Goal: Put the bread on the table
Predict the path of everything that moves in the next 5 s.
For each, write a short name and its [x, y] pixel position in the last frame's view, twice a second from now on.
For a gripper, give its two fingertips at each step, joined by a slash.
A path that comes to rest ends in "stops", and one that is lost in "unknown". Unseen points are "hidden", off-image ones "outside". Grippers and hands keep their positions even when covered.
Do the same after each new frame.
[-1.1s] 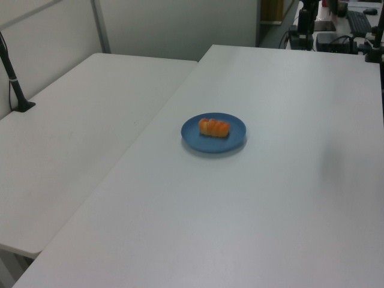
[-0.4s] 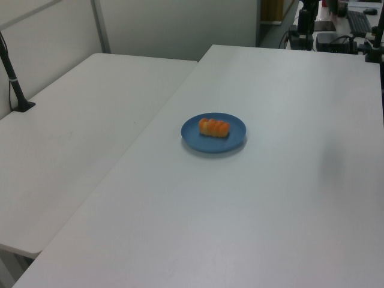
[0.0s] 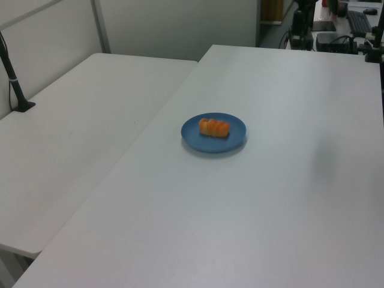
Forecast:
golden bread roll: [214, 128] [214, 128] [214, 128] [214, 128] [214, 128] [214, 128] [214, 127] [212, 125] [217, 110] [227, 83] [229, 83]
gripper: [302, 35]/[295, 47] [272, 39]/[263, 50] [245, 59]/[235, 70] [224, 93]/[215, 105] [223, 109]/[214, 121] [217, 122]/[208, 135] [214, 126]/[207, 135] [210, 128]/[209, 131] [212, 116]/[211, 118] [225, 81]/[224, 83] [227, 86]/[225, 88]

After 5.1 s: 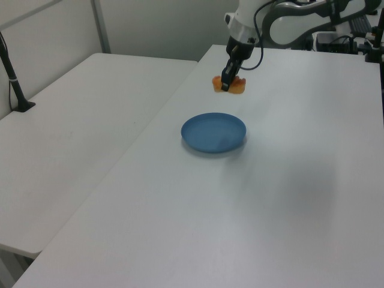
golden bread roll: [229, 85] [234, 123] [263, 161] [286, 191] [305, 217] [309, 233] [310, 240] [311, 244] stops
gripper: [226, 90]/[224, 91] [230, 126]/[229, 128] [256, 162]/[255, 165] [288, 199]/[287, 202] [301, 219]/[300, 223] [305, 231]/[305, 242] [305, 224]/[304, 247] [306, 221]/[305, 249] [290, 201]/[286, 228] [266, 138]/[259, 161] [281, 69]/[274, 84]

